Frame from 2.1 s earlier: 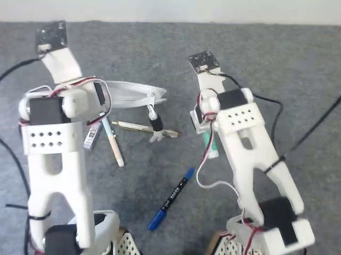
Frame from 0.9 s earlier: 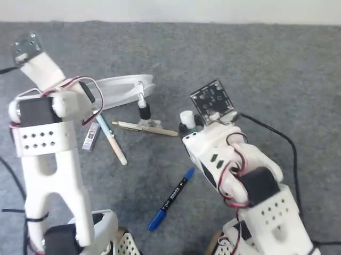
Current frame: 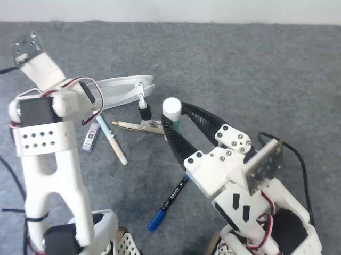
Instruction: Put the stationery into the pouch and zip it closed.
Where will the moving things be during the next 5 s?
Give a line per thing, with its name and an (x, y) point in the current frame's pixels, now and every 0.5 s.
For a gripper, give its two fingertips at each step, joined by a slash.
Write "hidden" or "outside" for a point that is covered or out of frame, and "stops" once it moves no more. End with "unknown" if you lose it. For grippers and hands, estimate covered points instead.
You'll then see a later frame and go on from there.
green and white glue stick: (173, 118) (151, 96) (127, 92) (117, 91) (112, 89) (116, 88) (119, 80) (122, 84) (122, 96) (118, 101) (114, 100)
right gripper: (163, 115)/(181, 103) (139, 94)/(158, 81) (115, 90)/(132, 75) (105, 91)/(120, 77) (100, 88)/(115, 74) (104, 87)/(119, 74) (108, 79)/(122, 67) (111, 83)/(125, 72) (111, 95)/(124, 84) (113, 102)/(125, 90) (117, 105)/(129, 91)

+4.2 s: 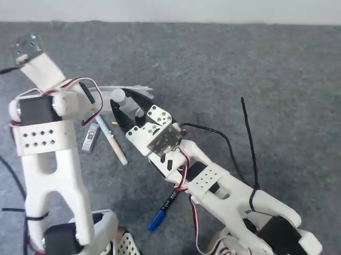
green and white glue stick: (121, 101) (116, 100) (112, 100) (108, 99) stops
right gripper: (111, 100)/(123, 89) (114, 103)/(127, 90) (118, 106)/(130, 92) (122, 110)/(134, 94) (129, 118)/(142, 102) (143, 135)/(156, 118) (152, 145)/(169, 132) (164, 152)/(181, 145) (172, 162)/(190, 159) (173, 174)/(192, 172) (174, 178)/(190, 177)

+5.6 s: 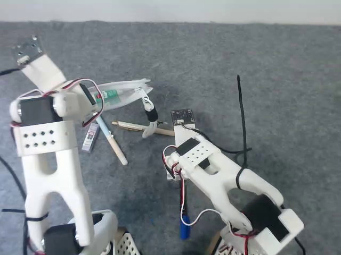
blue and black marker: (183, 201) (180, 196) (179, 189) (179, 182) (176, 175) (161, 169) (151, 142) (147, 125) (146, 111) (141, 104) (133, 101)
right gripper: (178, 179)/(186, 178) (175, 173)/(183, 172) (175, 164)/(183, 163) (174, 156)/(184, 154) (176, 150)/(186, 148) (163, 147)/(174, 143) (153, 127)/(168, 121) (152, 116)/(166, 109) (150, 110)/(159, 102) (143, 107)/(151, 99) (133, 101)/(141, 94)

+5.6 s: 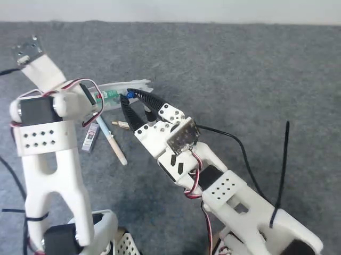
translucent white zip pouch: (109, 98) (110, 99) (111, 99) (110, 98) (109, 98) (105, 98) (84, 96) (52, 99) (42, 103) (38, 104) (38, 104)
green and white glue stick: (107, 97) (107, 98) (107, 98) (106, 98) (106, 97) (103, 98) (88, 98) (58, 96) (48, 98) (44, 99) (44, 99)
blue and black marker: (123, 96) (122, 98) (117, 99) (114, 98) (113, 97) (111, 98) (93, 97) (62, 95) (52, 98) (48, 99) (48, 99)
left gripper: (82, 107)/(85, 105) (82, 107)/(86, 105) (83, 107)/(87, 105) (83, 107)/(86, 105) (83, 107)/(86, 105) (78, 107)/(82, 104) (60, 105)/(63, 103) (33, 110)/(36, 107) (24, 115)/(27, 111) (20, 116)/(23, 113) (20, 116)/(23, 113)
right gripper: (121, 95)/(128, 89) (121, 99)/(129, 93) (121, 102)/(133, 91) (127, 106)/(142, 92) (134, 111)/(149, 97) (142, 121)/(157, 106) (149, 127)/(164, 113) (147, 128)/(159, 115) (141, 131)/(153, 117) (136, 130)/(146, 116) (130, 131)/(139, 118)

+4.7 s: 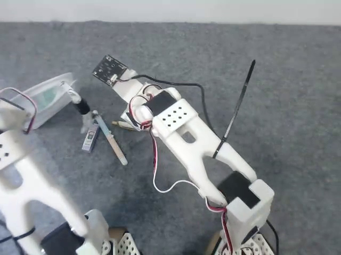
translucent white zip pouch: (38, 104) (38, 104) (38, 104) (38, 104) (38, 104) (38, 104) (38, 104) (47, 100) stops
left gripper: (20, 116)/(23, 113) (20, 116)/(23, 113) (20, 116)/(23, 113) (20, 116)/(23, 113) (20, 116)/(23, 113) (20, 116)/(23, 113) (20, 116)/(23, 113) (29, 113)/(31, 110) stops
right gripper: (133, 128)/(144, 115) (127, 133)/(136, 120) (126, 133)/(134, 120) (124, 134)/(132, 121) (126, 132)/(131, 122) (127, 130)/(131, 123) (127, 124)/(131, 118) (130, 115)/(135, 110) (132, 110)/(138, 104) (133, 108)/(138, 102) (137, 109)/(142, 103)

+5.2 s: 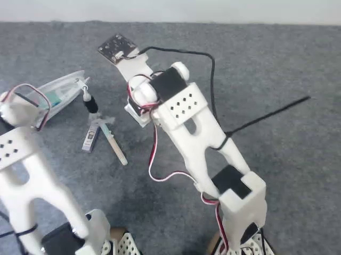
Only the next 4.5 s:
beige click pen: hidden hidden (148, 126) (136, 114) (127, 108) (123, 105) (122, 100) (123, 105) (118, 108) (106, 97)
right gripper: (138, 110)/(144, 104) (135, 112)/(142, 104) (125, 122)/(135, 110) (113, 110)/(124, 98) (104, 105)/(117, 92) (100, 101)/(114, 88) (100, 98)/(114, 84) (102, 101)/(116, 88) (99, 102)/(113, 91) (90, 92)/(105, 81)

